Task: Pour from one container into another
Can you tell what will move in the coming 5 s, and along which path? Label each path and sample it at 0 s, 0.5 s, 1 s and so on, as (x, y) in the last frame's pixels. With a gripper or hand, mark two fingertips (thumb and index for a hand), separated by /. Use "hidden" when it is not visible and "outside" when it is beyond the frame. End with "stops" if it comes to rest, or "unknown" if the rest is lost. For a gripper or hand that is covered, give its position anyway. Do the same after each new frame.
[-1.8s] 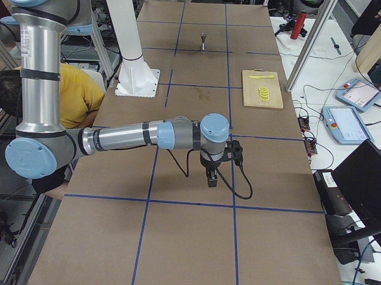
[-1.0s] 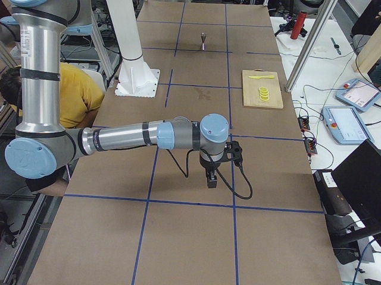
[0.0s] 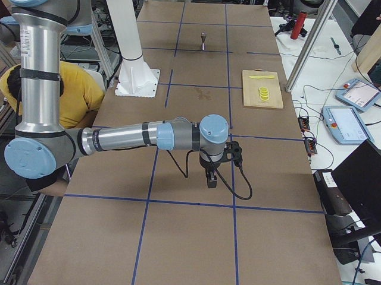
robot's left gripper: outside outside (210, 6)/(208, 9) (204, 16)/(201, 18) (200, 26)/(197, 29) (195, 34)/(193, 38) (196, 34)/(195, 38) (198, 35)/(196, 40) (199, 37)/(198, 42) (199, 38)/(198, 43) (200, 40)/(199, 46)
robot's right gripper: (207, 164)/(210, 184) (207, 163)/(210, 183) (206, 161)/(210, 180) (207, 159)/(211, 178) (209, 158)/(214, 177) stops

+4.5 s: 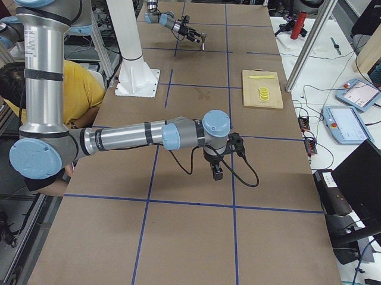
hand on the right: (68, 170)/(71, 175) (64, 173)/(68, 177) (61, 175)/(65, 178) (58, 176)/(63, 180) outside outside outside (64, 172)/(70, 175) outside outside outside
robot's left gripper: (199, 38)/(199, 43) (200, 40)/(199, 46) (200, 41)/(199, 47) (201, 42)/(200, 48) (203, 41)/(202, 47) (204, 40)/(204, 47) (205, 42)/(205, 48) (206, 42)/(206, 45) stops
robot's right gripper: (210, 158)/(216, 177) (210, 159)/(215, 178) (210, 159)/(216, 178) (210, 159)/(216, 178) (210, 159)/(216, 178) (210, 159)/(216, 178) (210, 159)/(216, 178) (211, 158)/(217, 177) (212, 158)/(218, 176) (213, 156)/(220, 174) (219, 149)/(226, 167)

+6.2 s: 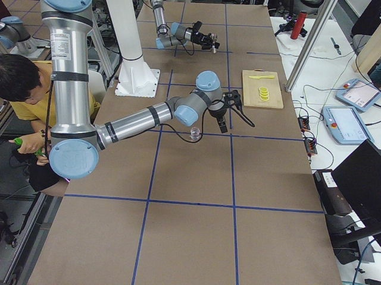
green-handled reacher tool: (45, 156) (39, 167) (33, 179) (30, 187) (27, 195) (27, 197) stops
hand on the left: (10, 141)/(19, 151) (12, 151)/(18, 163) (13, 161)/(17, 175) (8, 175)/(11, 185) (4, 189)/(6, 195) (5, 193)/(6, 198) (8, 193)/(8, 198) (10, 196)/(12, 200) (11, 196)/(12, 201) (10, 196)/(11, 200) (7, 197)/(9, 202)
hand on the right: (39, 158)/(38, 164) outside outside outside (46, 163)/(51, 167) (47, 163)/(51, 167) (48, 163)/(52, 167) stops
robot's right gripper: (220, 116)/(224, 131) (206, 116)/(209, 131) (196, 114)/(197, 128) (190, 117)/(189, 130) (190, 120)/(189, 133) (190, 124)/(189, 136) (191, 126)/(191, 139) (193, 129)/(192, 141) (194, 130)/(193, 142) stops

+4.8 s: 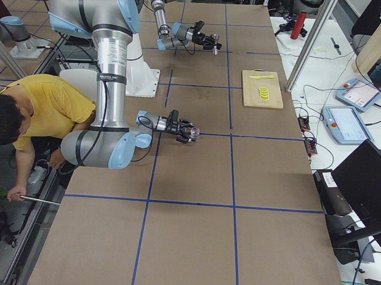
steel jigger: (215, 44) (215, 44) (215, 44) (215, 44) (215, 44) (215, 44) (213, 47) (209, 52) (206, 57) (203, 60) (199, 62)
small clear glass cup: (195, 134) (195, 134) (195, 133) (195, 133) (195, 133) (197, 125) (198, 113) (199, 99) (200, 85) (199, 74) (197, 67)
green-handled reacher tool: (29, 198) (26, 201) (27, 197) (38, 175) (49, 153) (52, 148) (52, 148) (52, 149) (52, 150) (54, 150) (57, 152)
hand on the left: (9, 195)/(11, 200) (5, 201)/(6, 205) (5, 195)/(6, 200) (14, 165)/(18, 170) (24, 135)/(29, 141) (31, 121)/(36, 128) (36, 118)/(40, 125) (39, 118)/(43, 125) (41, 118)/(47, 125) (47, 120)/(51, 127) (54, 125)/(55, 133)
hand on the right: (51, 163)/(55, 168) (51, 163)/(55, 167) (52, 162)/(56, 166) (53, 161)/(57, 164) (53, 159)/(59, 163) (52, 156)/(57, 160) (51, 156)/(56, 160) (52, 158)/(57, 162) (53, 160)/(57, 164) (56, 162)/(61, 165) (62, 163)/(66, 167)
robot's left gripper: (221, 48)/(219, 49) (221, 47)/(219, 49) (221, 47)/(219, 49) (221, 47)/(219, 49) (221, 47)/(219, 49) (220, 48)/(219, 49) (219, 50)/(218, 52) (216, 56)/(215, 58) (212, 64)/(210, 65) (206, 66)/(204, 67) (203, 67)/(201, 69)
robot's right gripper: (196, 129)/(195, 140) (197, 129)/(197, 140) (198, 130)/(197, 140) (198, 132)/(197, 141) (199, 133)/(198, 139) (201, 125)/(201, 131) (202, 110)/(203, 116) (203, 93)/(204, 98) (204, 83)/(205, 89) (203, 75)/(204, 80) (200, 69)/(202, 74)

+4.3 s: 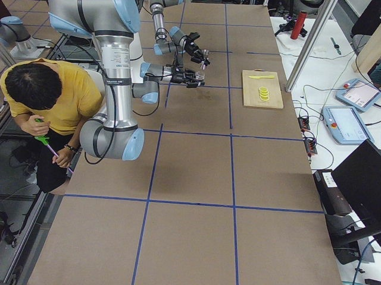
steel jigger: (204, 59) (201, 61) (198, 62) (195, 63) (193, 64) (192, 65) stops
small clear glass cup: (200, 78) (198, 71) (196, 63) (195, 54) stops
green-handled reacher tool: (52, 150) (57, 151) (51, 160) (37, 175) (28, 192) (25, 197) (24, 198) (22, 203) (23, 206) (27, 203) (38, 183)
hand on the left: (43, 118)/(48, 125) (51, 122)/(54, 129) (45, 140)/(47, 147) (29, 169)/(31, 175) (9, 189)/(11, 194) (4, 193)/(6, 198) (3, 195)/(5, 200) (3, 202)/(4, 206) (4, 206)/(5, 209) (9, 203)/(11, 207) (25, 183)/(27, 188)
hand on the right: (54, 161)/(58, 164) (59, 162)/(64, 166) (59, 169)/(63, 175) (54, 180)/(57, 189) (53, 166)/(57, 175) (53, 162)/(56, 171) stops
robot's left gripper: (209, 65)/(207, 66) (205, 67)/(202, 68) (202, 68)/(200, 69) (199, 70)/(197, 71) (197, 71)/(194, 72) (196, 71)/(193, 72) (196, 72)/(193, 73) stops
robot's right gripper: (203, 79)/(205, 84) (202, 72)/(203, 77) (199, 64)/(201, 68) (197, 56)/(199, 60) (197, 54)/(199, 57) (196, 54)/(198, 57) (196, 56)/(198, 58) stops

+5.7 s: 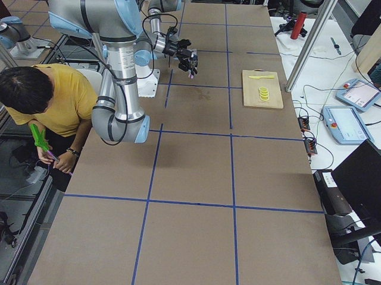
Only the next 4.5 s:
green-handled reacher tool: (52, 155) (55, 149) (54, 150) (50, 156) (46, 161) (40, 167) (31, 171) (30, 178) (28, 185) (25, 190)
hand on the left: (46, 156)/(50, 162) (47, 131)/(45, 138) (43, 127)/(38, 134) (35, 138)/(30, 144) (26, 149)/(21, 154) (27, 155)/(22, 162) (38, 156)/(34, 167) (26, 170)/(25, 178) (17, 182)/(18, 187) (13, 188)/(15, 193)
hand on the right: (55, 163)/(57, 168) (58, 159)/(59, 163) (57, 160)/(58, 165) (55, 165)/(55, 170) (52, 170)/(53, 175) (49, 175)/(50, 181) (45, 180)/(48, 186) (46, 165)/(47, 171) (47, 156)/(46, 161) (48, 157)/(47, 162)

